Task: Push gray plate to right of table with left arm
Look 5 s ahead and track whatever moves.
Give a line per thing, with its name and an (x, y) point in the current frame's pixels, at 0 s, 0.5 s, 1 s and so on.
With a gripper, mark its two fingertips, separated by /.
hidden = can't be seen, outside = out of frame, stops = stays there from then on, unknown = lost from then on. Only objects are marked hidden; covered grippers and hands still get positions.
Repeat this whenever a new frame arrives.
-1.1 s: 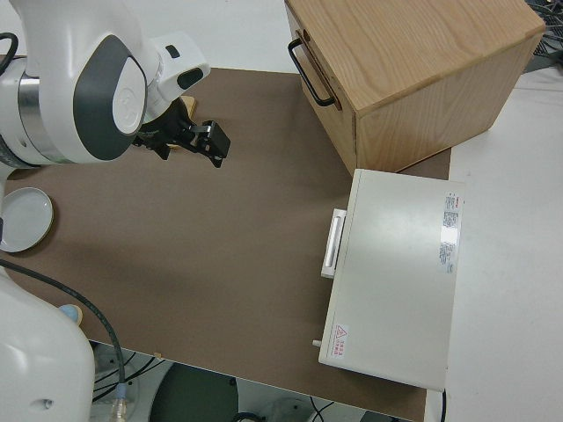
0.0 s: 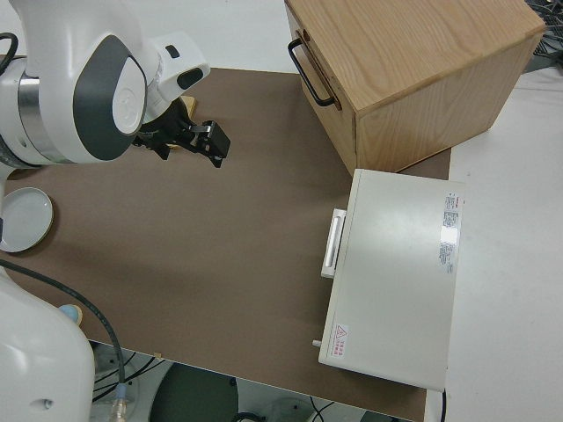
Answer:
gray plate: (22, 220) (22, 220) (22, 220) (22, 220) (22, 220) (23, 220) (31, 222) (44, 225) (56, 228) (79, 233) (101, 238)
left gripper: outside outside outside outside outside outside outside outside (32, 229)/(29, 233) (54, 234)/(51, 239) (76, 239)/(73, 244)

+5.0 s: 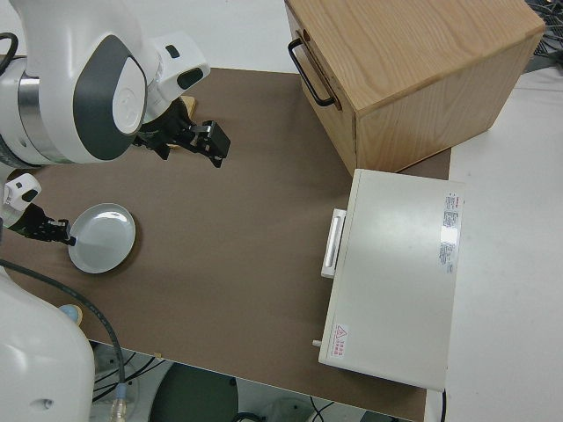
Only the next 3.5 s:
gray plate: (101, 238) (124, 238) (146, 238) (168, 238) (180, 238) (190, 238) stops
left gripper: (76, 239)/(73, 244) (97, 241)/(94, 246) (118, 243)/(115, 247) (138, 244)/(135, 249) (154, 243)/(145, 249) (167, 241)/(151, 249) (158, 230)/(130, 240) (86, 200)/(57, 210)

